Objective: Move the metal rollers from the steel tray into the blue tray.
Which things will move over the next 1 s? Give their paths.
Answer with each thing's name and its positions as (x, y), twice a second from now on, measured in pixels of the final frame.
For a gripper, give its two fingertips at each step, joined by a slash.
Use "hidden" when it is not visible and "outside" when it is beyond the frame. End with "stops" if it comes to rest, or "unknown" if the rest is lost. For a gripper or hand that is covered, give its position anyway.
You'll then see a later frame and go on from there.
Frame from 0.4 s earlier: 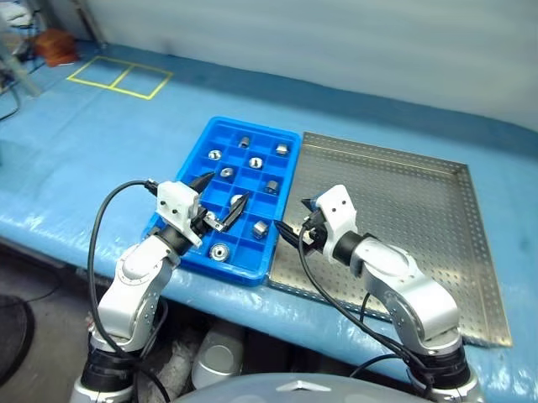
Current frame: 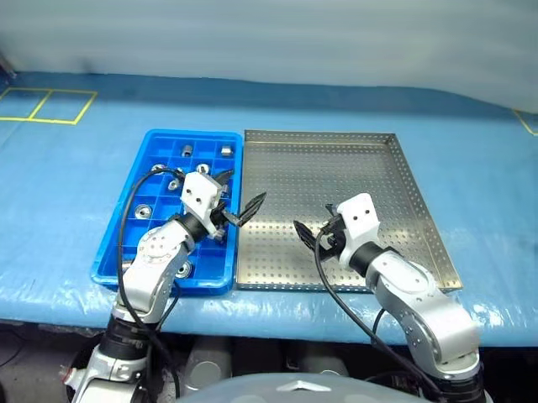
left gripper: (235, 170)/(266, 192) (240, 176)/(270, 199) (241, 183)/(271, 205)
right gripper: (293, 221)/(326, 205) (301, 224)/(335, 210) (303, 224)/(337, 212)

